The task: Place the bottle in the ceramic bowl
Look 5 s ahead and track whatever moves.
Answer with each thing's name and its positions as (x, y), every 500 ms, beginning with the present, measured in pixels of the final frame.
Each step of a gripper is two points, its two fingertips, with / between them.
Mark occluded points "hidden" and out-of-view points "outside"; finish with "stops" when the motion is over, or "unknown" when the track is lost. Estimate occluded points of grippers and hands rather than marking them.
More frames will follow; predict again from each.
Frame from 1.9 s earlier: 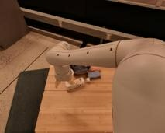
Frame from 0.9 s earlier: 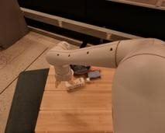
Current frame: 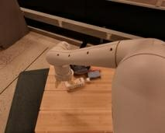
robot's right gripper: (58, 88)/(74, 86) (63, 84)/(79, 84) (87, 77)/(102, 80) (88, 77)/(104, 79) (90, 74)/(106, 76) (89, 75)/(103, 75) (84, 76)/(97, 76) (78, 75)/(91, 74) (77, 77)/(90, 76) (79, 77)/(91, 78) (82, 75)/(93, 79)

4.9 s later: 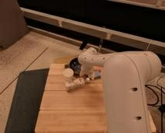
robot's right gripper: (82, 75)/(93, 79) (82, 74)/(93, 80) (83, 74)/(93, 80) (82, 74)/(93, 80) (82, 74)/(93, 80) (82, 74)/(93, 80) (78, 73)/(89, 78) (74, 75)/(86, 79) stops

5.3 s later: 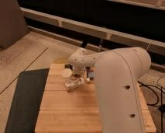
white labelled bottle: (76, 84) (76, 84) (76, 84) (76, 84) (76, 84) (76, 84) (77, 86) (79, 90) (77, 89) (77, 88) (77, 86)
robot's right gripper: (74, 75)/(85, 79) (74, 75)/(86, 79) (74, 75)/(86, 79) (77, 74)/(88, 79) (77, 74)/(88, 79) (77, 74)/(88, 79) (78, 80)/(89, 85) (81, 81)/(88, 85) (84, 81)/(85, 81) (83, 78)/(84, 78) (84, 76)/(85, 77)

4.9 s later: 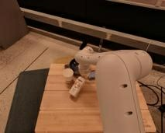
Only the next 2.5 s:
white labelled bottle: (77, 86) (77, 86) (77, 78) (76, 65) (81, 60) (82, 62)
white paper cup: (68, 76) (68, 76) (68, 76) (64, 74) (57, 75) (57, 75)
robot's right gripper: (84, 76)/(85, 77) (84, 76)/(85, 77) (84, 65)/(85, 66) (84, 53)/(84, 53) (90, 51)/(91, 51) (84, 54)/(88, 56)

